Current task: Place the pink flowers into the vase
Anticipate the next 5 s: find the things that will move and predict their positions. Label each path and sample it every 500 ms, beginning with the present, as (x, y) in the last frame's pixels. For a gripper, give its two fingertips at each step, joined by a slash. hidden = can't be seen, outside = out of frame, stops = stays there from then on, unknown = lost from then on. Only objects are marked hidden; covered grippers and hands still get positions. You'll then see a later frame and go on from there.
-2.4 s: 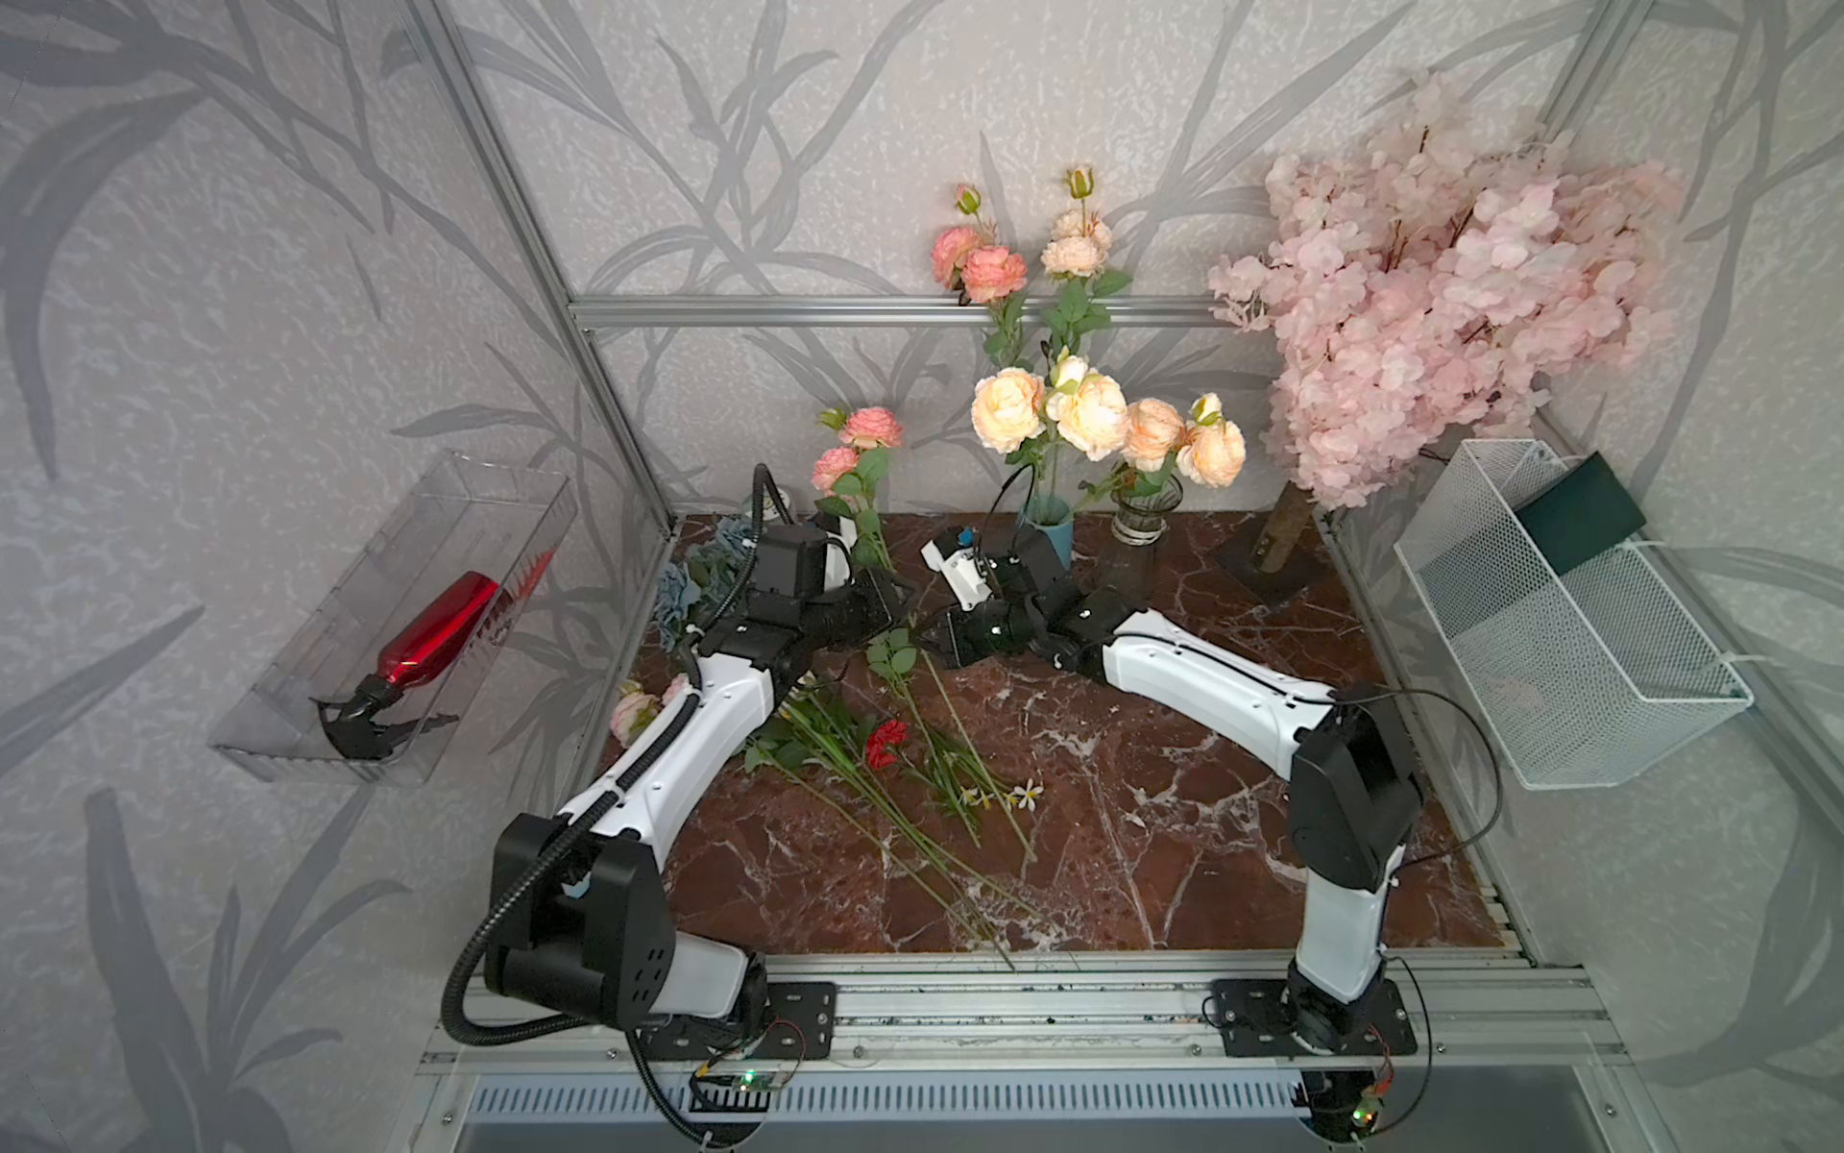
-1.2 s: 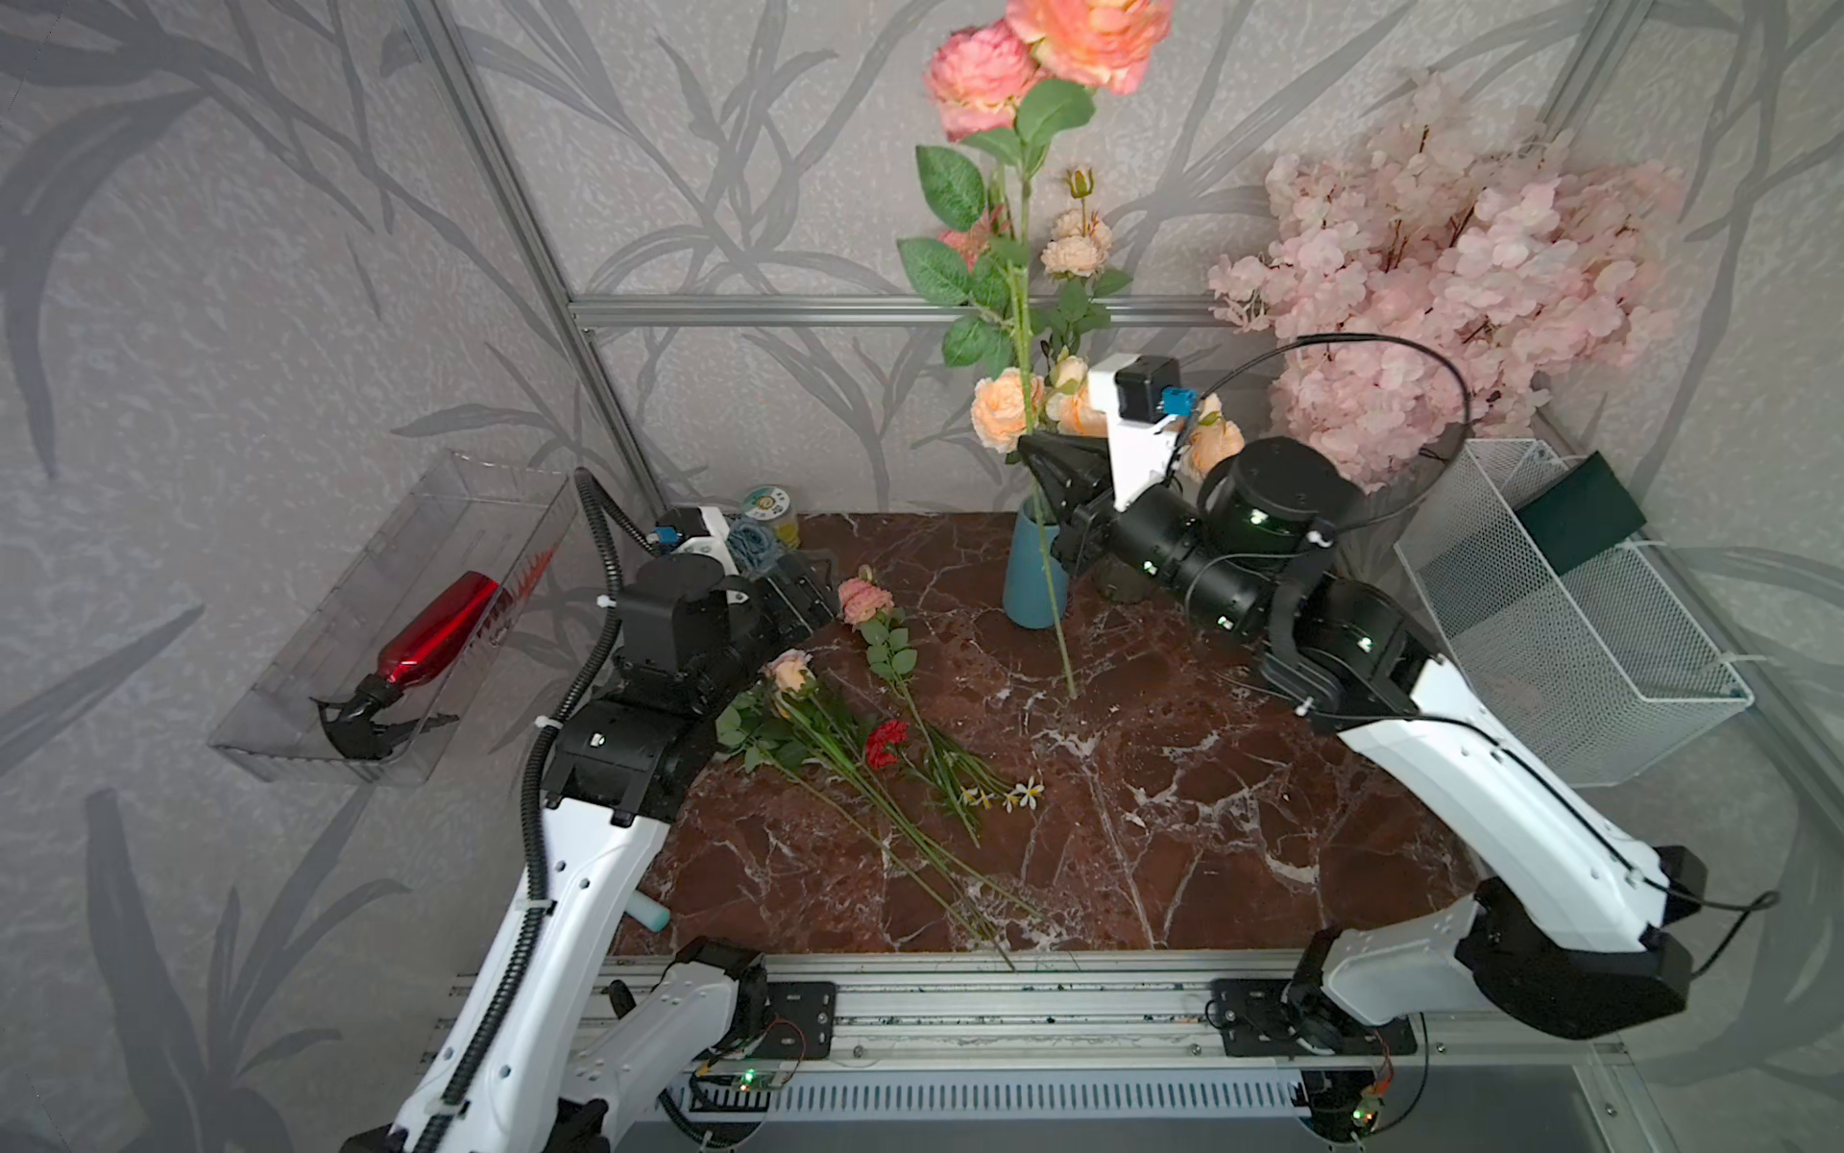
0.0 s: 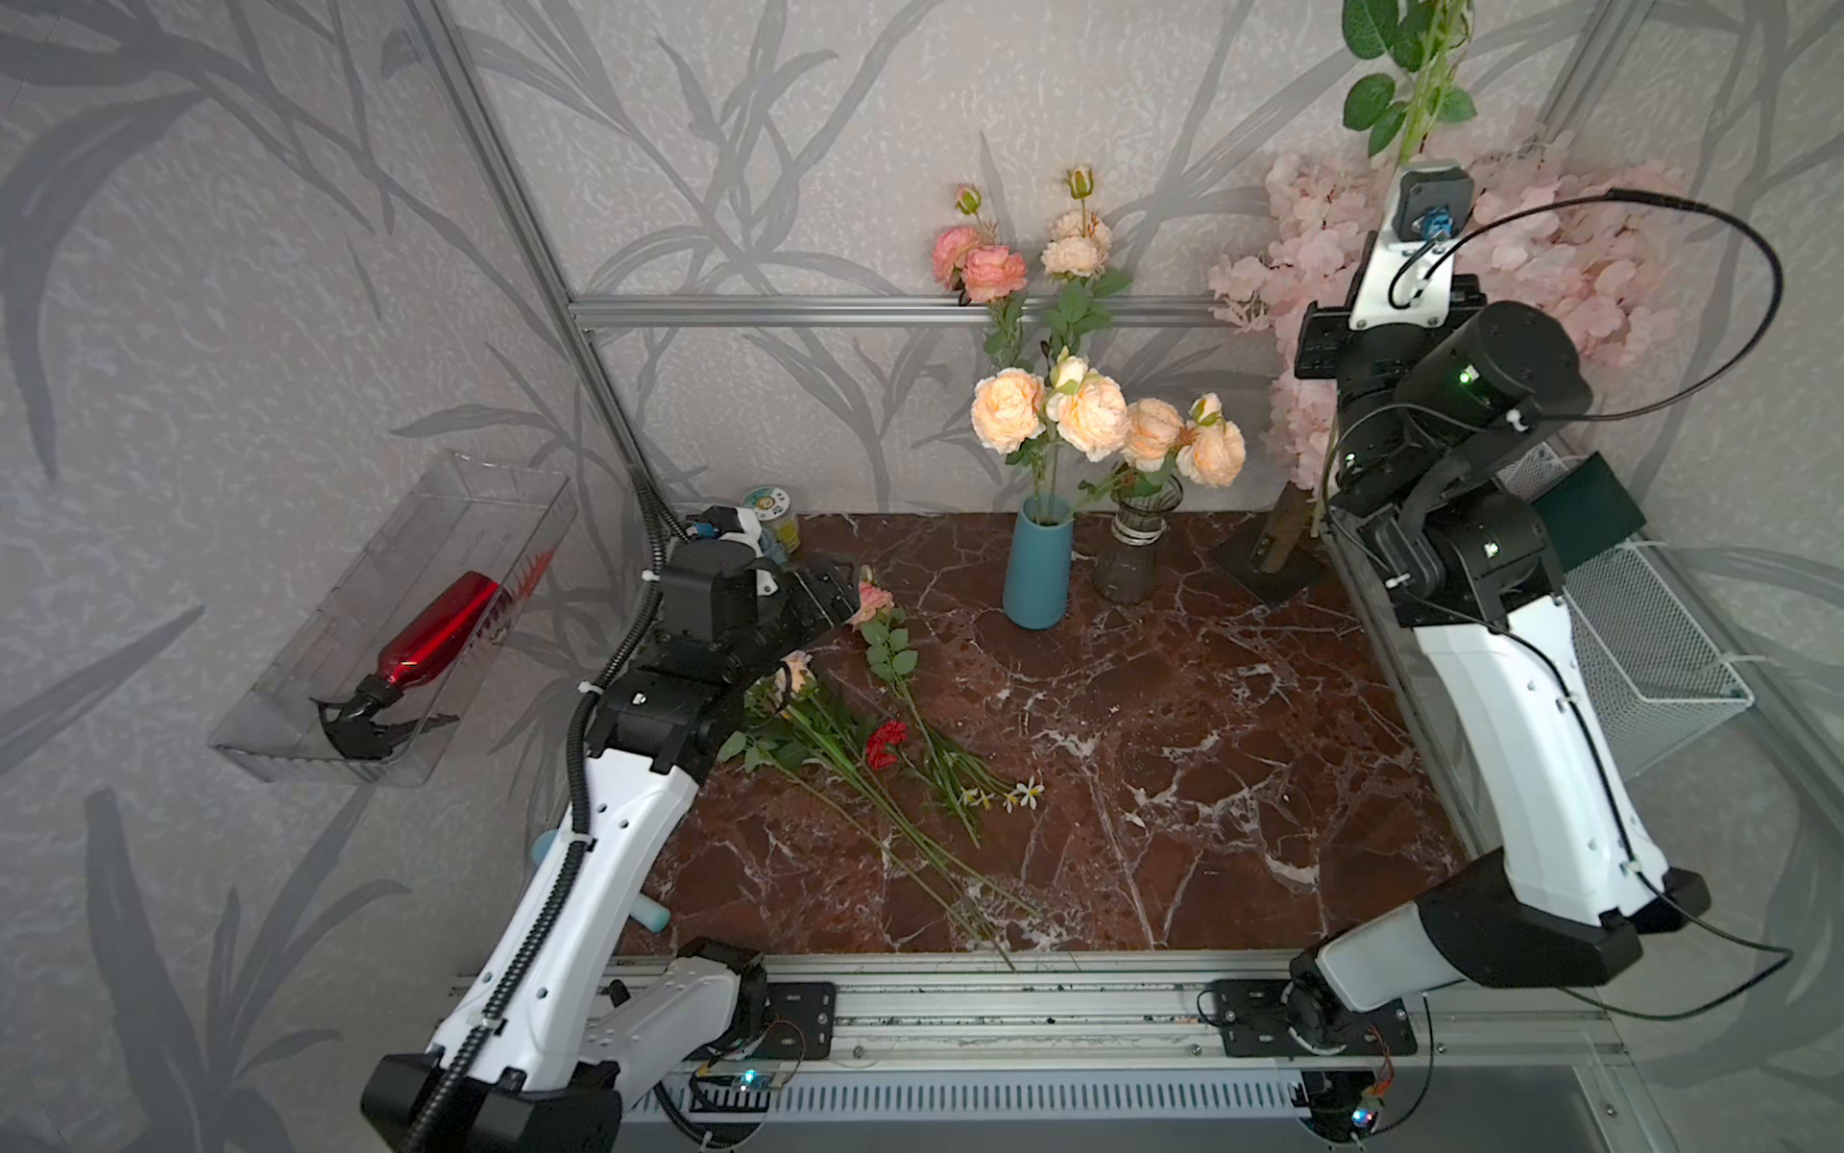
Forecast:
coral pink rose stem: (1394, 130) (1332, 152) (1270, 174) (1230, 190) (1223, 196) (1216, 202) (1180, 257) (1176, 334) stops
robot's left gripper: (802, 595)/(853, 563) (801, 594)/(851, 561) (811, 595)/(860, 562) (813, 596)/(861, 563) (818, 596)/(864, 563) (822, 596)/(867, 563) (817, 596)/(862, 562) (817, 596)/(862, 562) (825, 601)/(871, 569) (861, 642)/(902, 618) (870, 668)/(897, 652)
robot's right gripper: (1363, 236)/(1366, 235) (1253, 258)/(1255, 258) (1213, 294)/(1215, 294) (1181, 295)/(1182, 295) (1174, 278)/(1176, 278) (1177, 271)/(1178, 271) (1149, 350)/(1150, 349) (1138, 378)/(1162, 375) (1150, 287)/(1181, 278) (1077, 367)/(1106, 346) (1096, 462)/(1116, 437)

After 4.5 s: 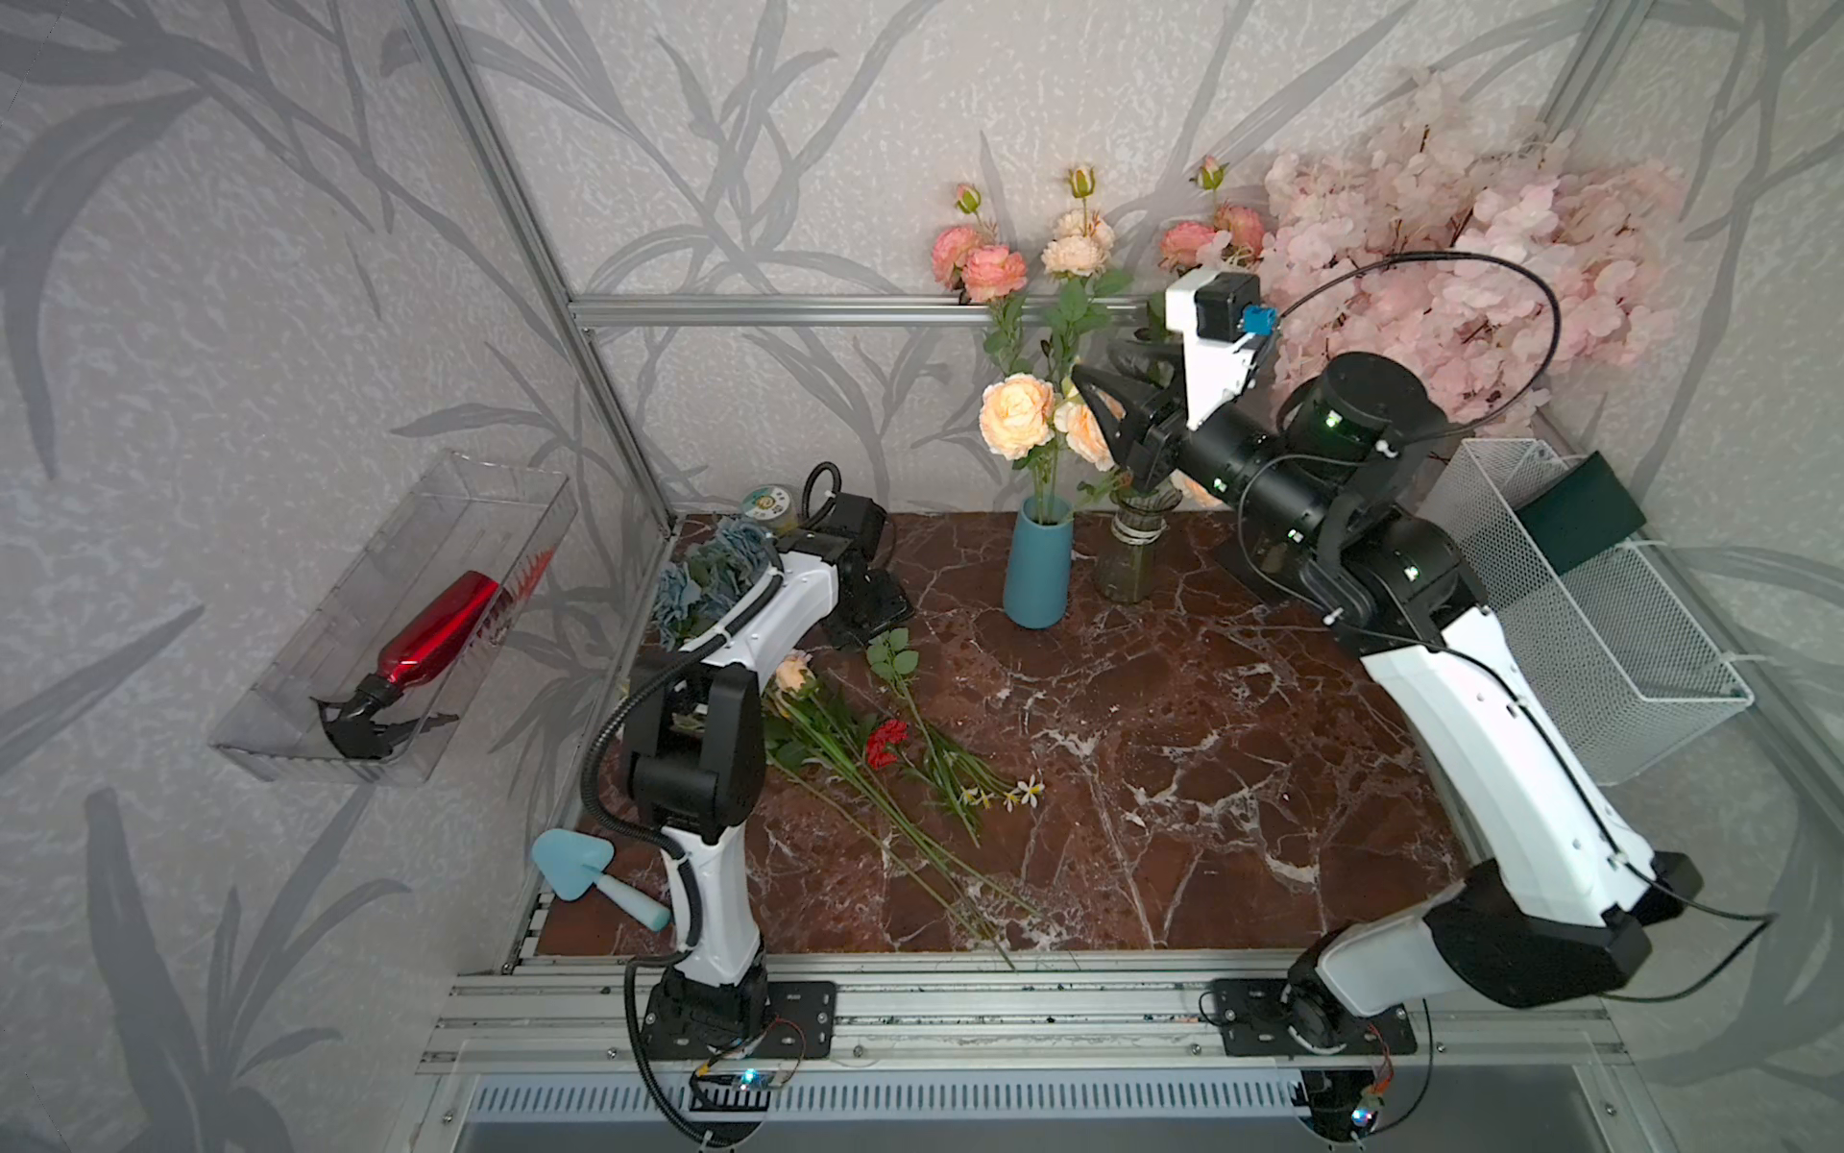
bright pink rose stem: (902, 686) (902, 686) (890, 648) (871, 597) (865, 556) (877, 548) (873, 548) (899, 591) (893, 597) (896, 577) (899, 558)
robot's left gripper: (861, 642)/(902, 618) (870, 668)/(897, 652) (884, 648)/(885, 647) (842, 563)/(842, 562) (869, 526)/(869, 526) (884, 521)/(884, 521) (882, 519)/(882, 518) (903, 559)/(904, 559) (900, 567)/(900, 566) (900, 555)/(900, 555) (908, 552)/(908, 552)
robot's right gripper: (1077, 367)/(1106, 346) (1096, 462)/(1116, 437) (1089, 504)/(1101, 480) (991, 605)/(996, 591) (927, 669)/(934, 656) (904, 636)/(909, 627) (892, 625)/(896, 619) (893, 570)/(903, 558) (911, 585)/(927, 568) (910, 617)/(924, 605) (894, 602)/(897, 600)

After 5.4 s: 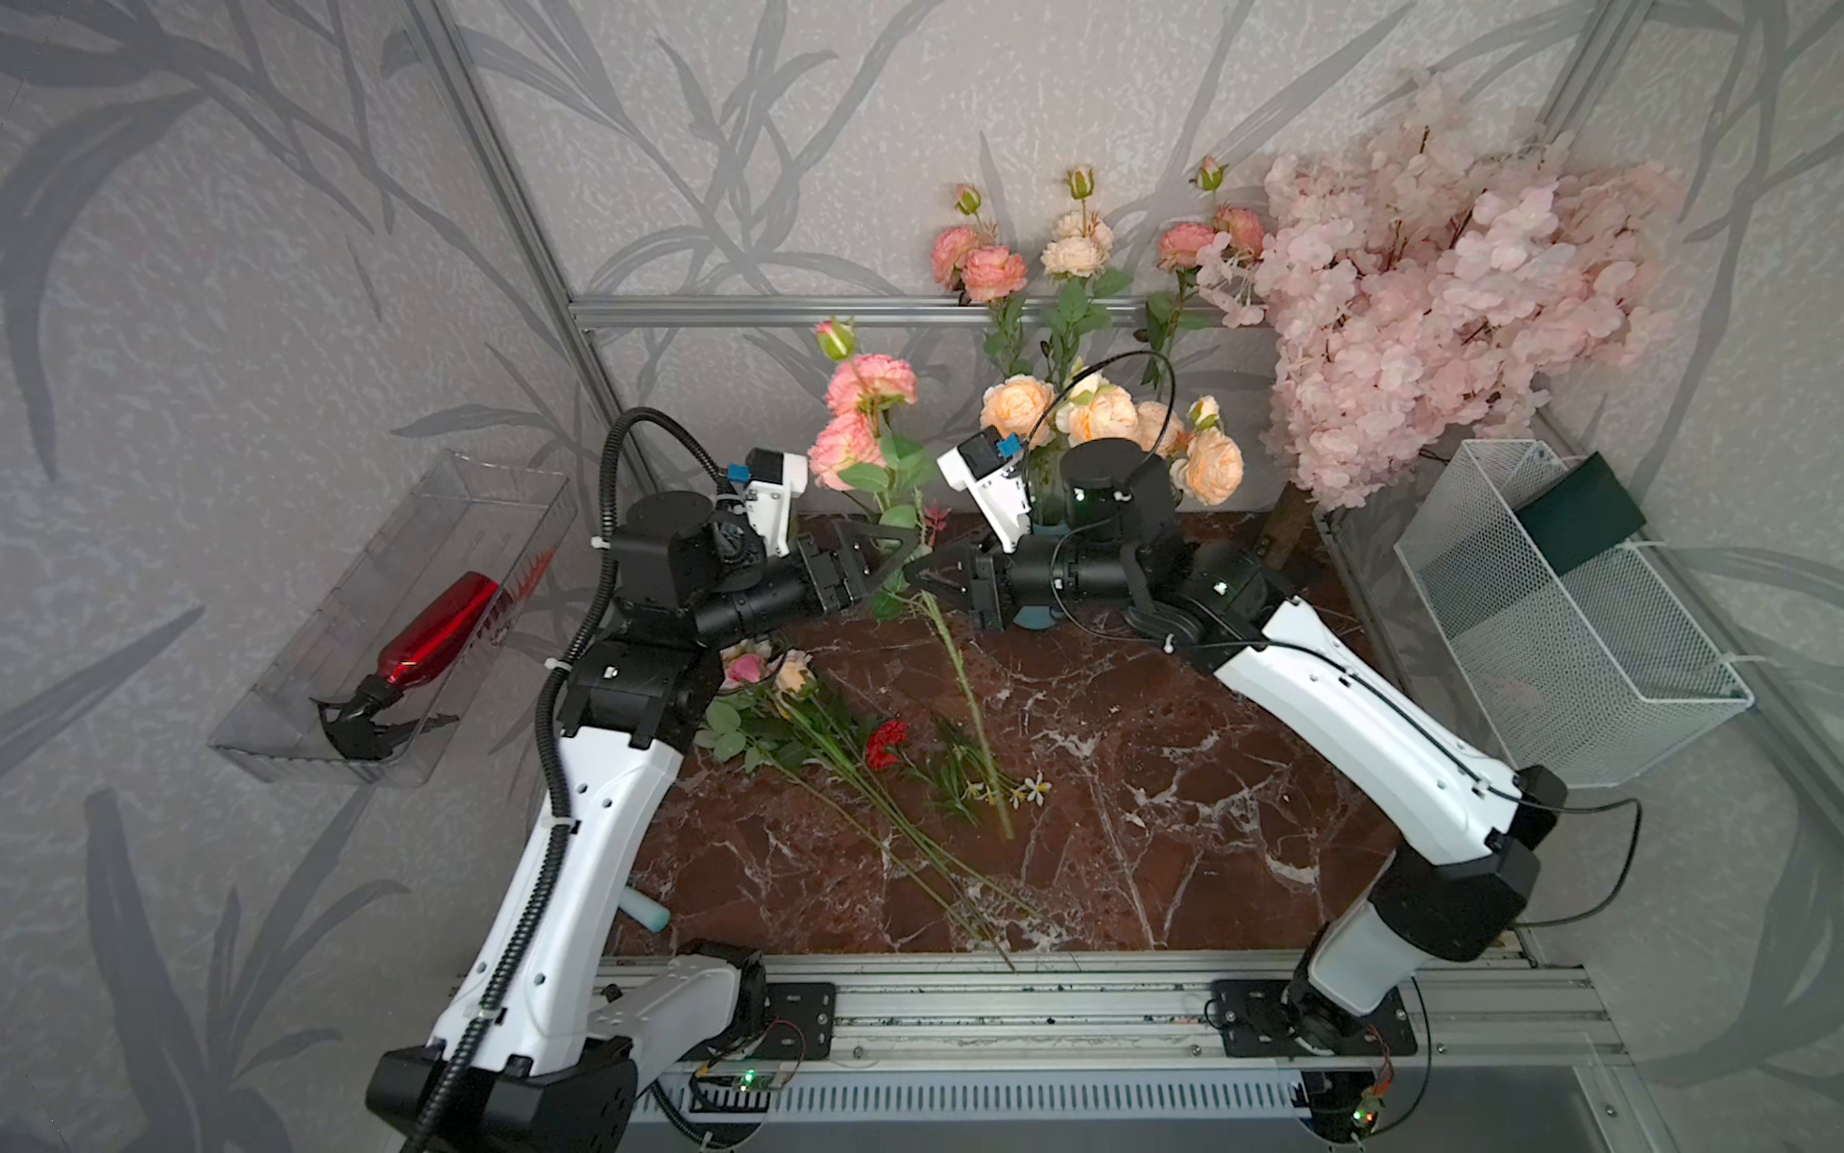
bright pink rose stem: (902, 542) (991, 433) (1037, 358) (1057, 274) (983, 399) (974, 369) (973, 367) (991, 357) (995, 361) (1046, 381) (1061, 401)
robot's left gripper: (878, 557)/(911, 540) (819, 564)/(870, 540) (806, 574)/(857, 543) (922, 529)/(927, 509) (953, 517)/(954, 513) (988, 509)/(988, 502) (1054, 535)/(1054, 528) (1065, 538)/(1064, 533) (1069, 539)/(1068, 535) (1059, 551)/(1059, 551) (1038, 583)/(1038, 583)
robot's right gripper: (907, 573)/(909, 571) (1001, 419)/(1005, 417) (1046, 388)/(1049, 385) (1067, 297)/(1070, 295) (975, 409)/(976, 409) (986, 395)/(986, 396) (996, 384)/(996, 384) (1008, 386)/(1009, 385) (1010, 393)/(1011, 393) (1031, 406)/(1033, 405) (1075, 413)/(1082, 412)

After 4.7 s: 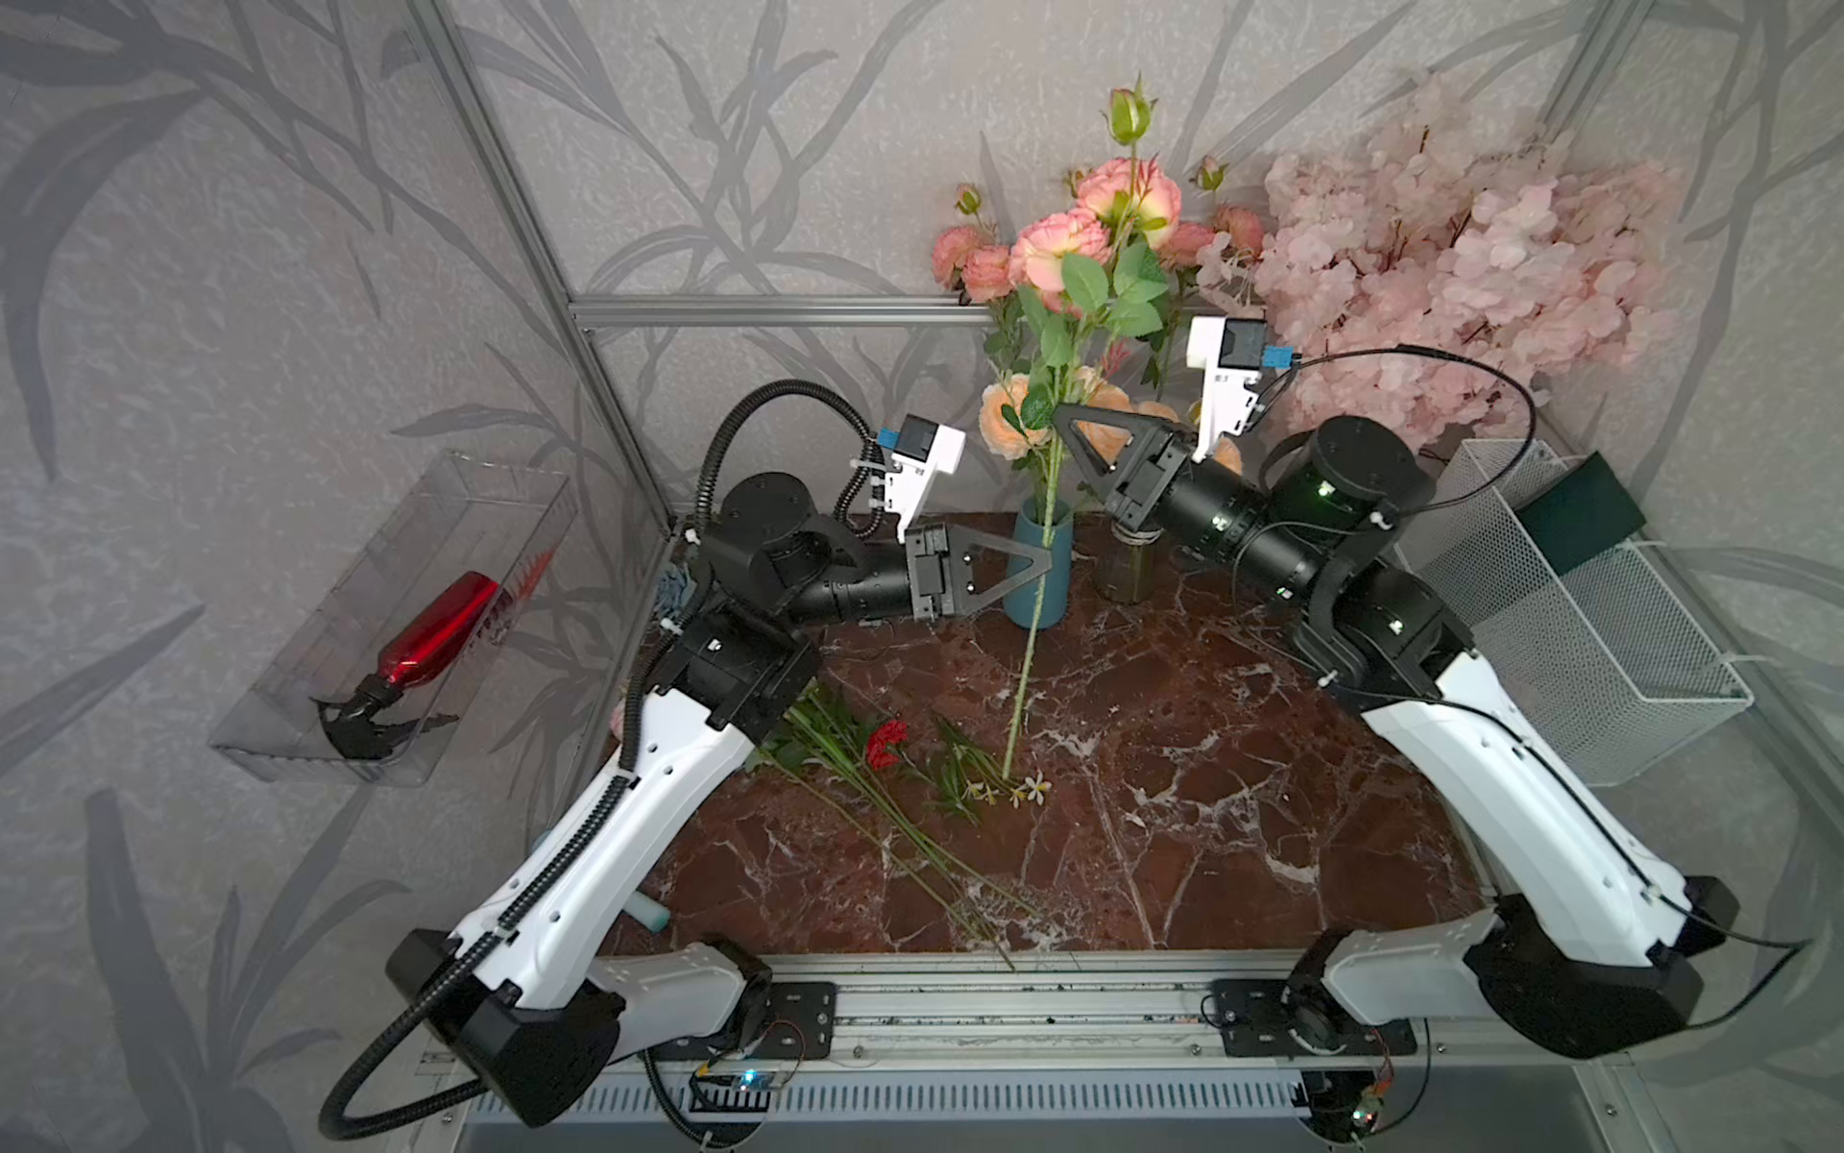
bright pink rose stem: (1075, 389) (1052, 410) (1038, 423) (1033, 427) (1019, 431) (1016, 432) (1052, 372) (1184, 286) (1313, 223) (1248, 228) (1275, 209)
robot's left gripper: (1046, 558)/(1046, 558) (1034, 589)/(1034, 589) (1024, 593)/(1024, 593) (1026, 594)/(1026, 594) (1028, 595)/(1028, 595) (1026, 598)/(1026, 598) (994, 595)/(1019, 606) (934, 561)/(963, 559) (938, 557)/(967, 549) stops
robot's right gripper: (1058, 410)/(1059, 410) (1069, 417)/(1077, 416) (1047, 451)/(1059, 453) (1013, 452)/(1020, 455) (1010, 441)/(1011, 442) (996, 444)/(997, 444) (1016, 407)/(1017, 407) (1105, 358)/(1107, 356) (1301, 300)/(1306, 298) (1191, 295)/(1196, 293) (1323, 205)/(1329, 204)

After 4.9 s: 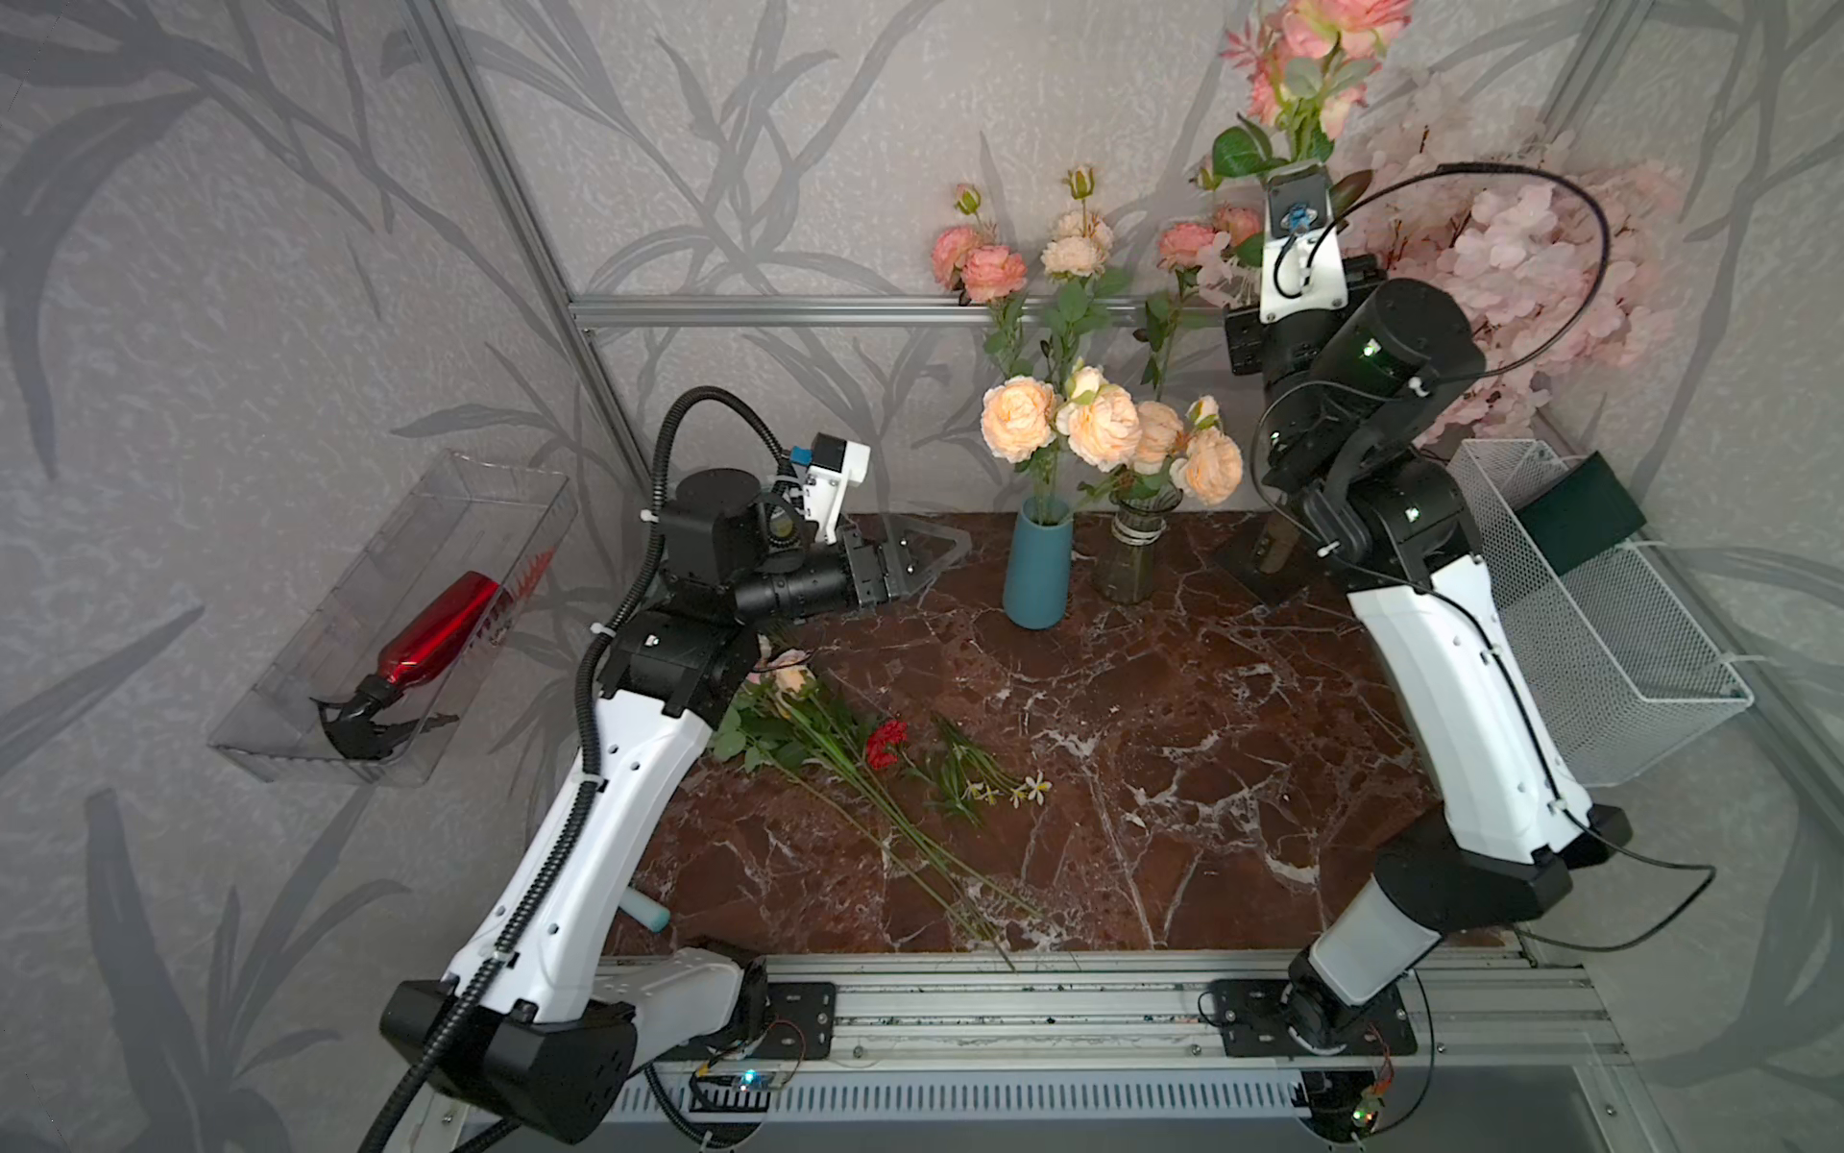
bright pink rose stem: (1288, 196) (1238, 245) (1193, 295) (1187, 313) (1199, 275) (1199, 286) (1200, 330) (1203, 372) (1213, 389) stops
robot's left gripper: (932, 557)/(963, 543) (931, 554)/(963, 538) (935, 556)/(966, 537) (933, 556)/(963, 535) (935, 551)/(965, 530) (933, 551)/(962, 528) (922, 551)/(953, 527) (790, 597)/(854, 553) (735, 733)/(786, 673) (693, 746)/(734, 677) (668, 739)/(706, 666)
robot's right gripper: (1285, 234)/(1290, 232) (1279, 245)/(1283, 244) (1174, 312)/(1177, 312) (1154, 344)/(1157, 344) (1200, 243)/(1204, 242) (1161, 327)/(1164, 326) (1140, 390)/(1165, 386) (1176, 296)/(1221, 282) (996, 475)/(1015, 443) (875, 664)/(892, 644) (808, 766)/(822, 751)

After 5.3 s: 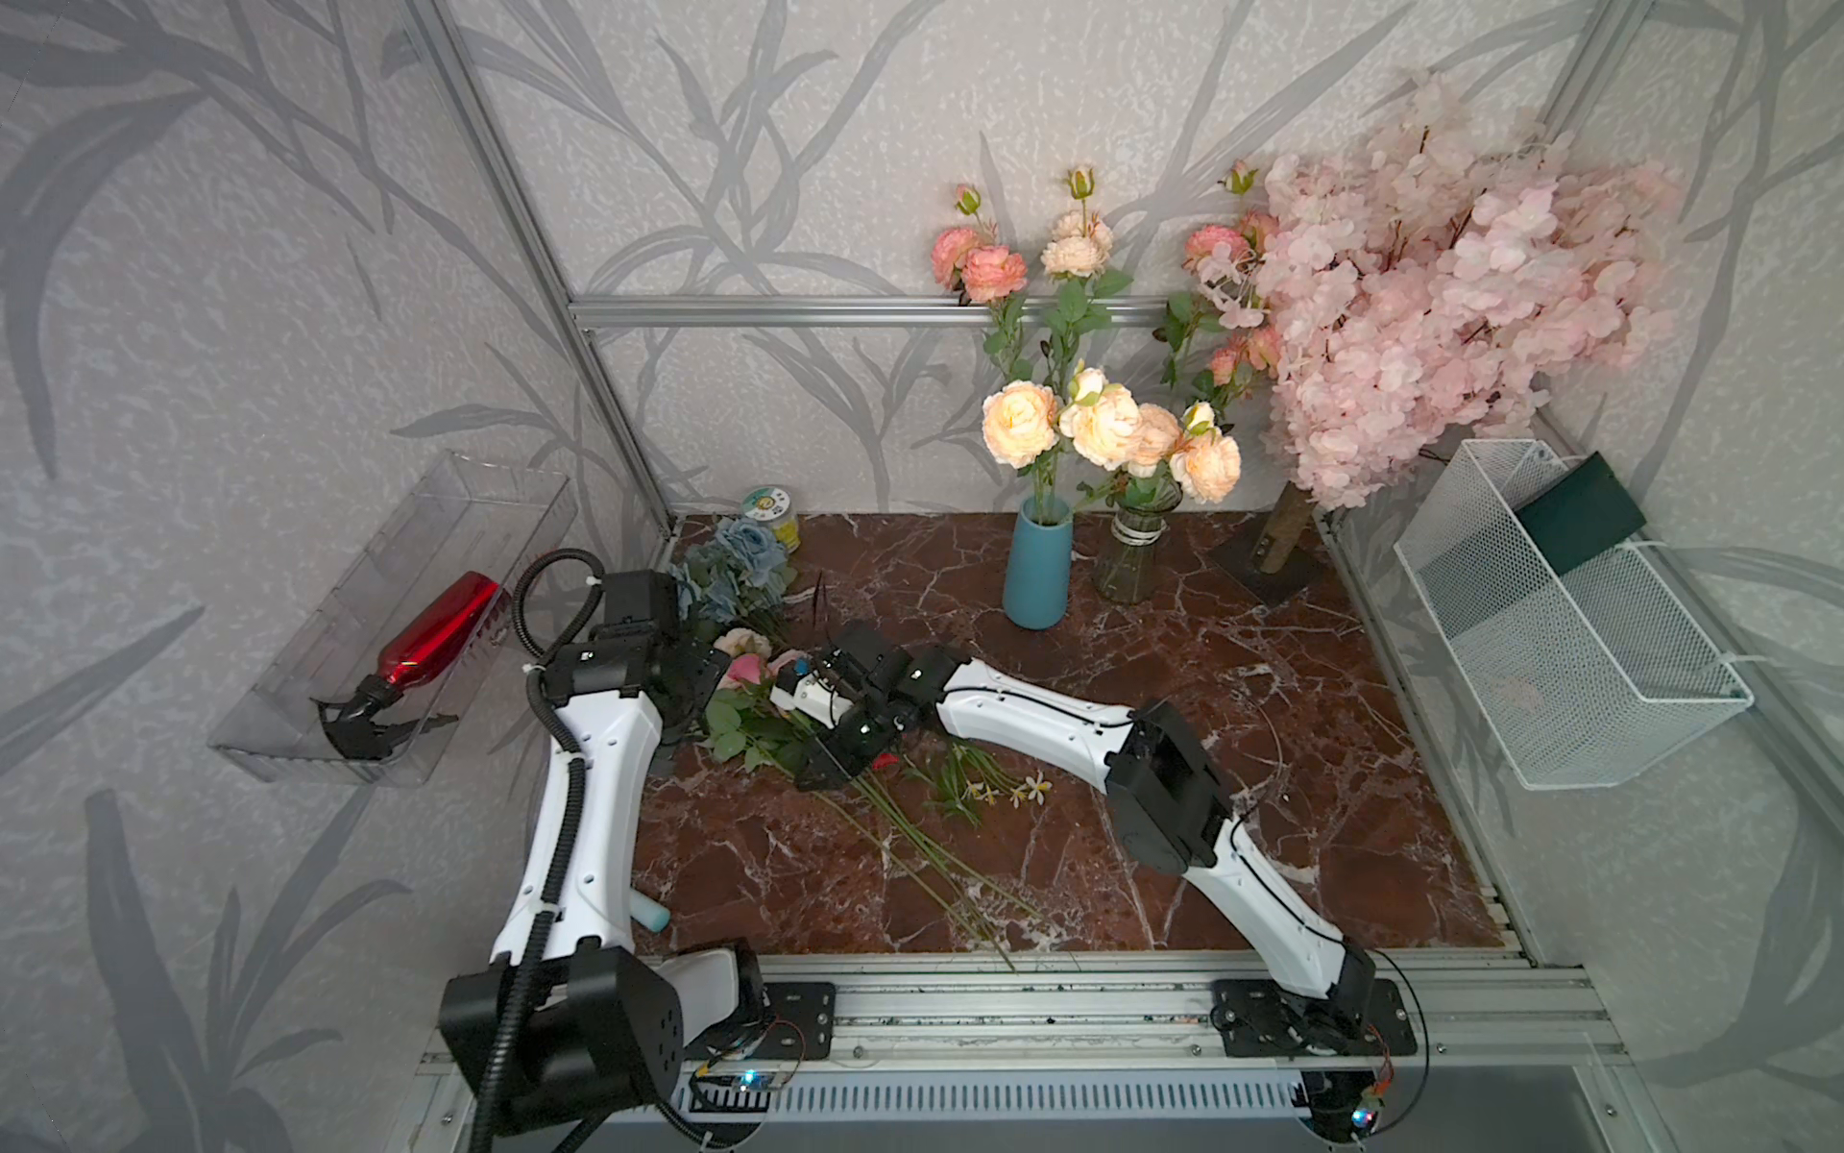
pale pink rose stem: (772, 770) (772, 770) (772, 770) (772, 770) (771, 770) (758, 752) (747, 694) (797, 644) (824, 617) stops
robot's left gripper: (663, 749)/(702, 676) (701, 755)/(739, 690) (727, 796)/(759, 742) (757, 768)/(766, 751) (768, 761)/(775, 746) (763, 737)/(765, 735) (754, 691)/(756, 690) (841, 610)/(842, 610) (865, 611)/(866, 611) stops
robot's right gripper: (799, 787)/(813, 775) (840, 727)/(853, 720) (808, 775)/(820, 762) (842, 742)/(854, 733) (845, 724)/(857, 715) (845, 715)/(855, 707) (849, 687)/(860, 677) (854, 673)/(865, 663) (838, 680)/(848, 670) (842, 673)/(843, 672) (847, 655)/(855, 648)

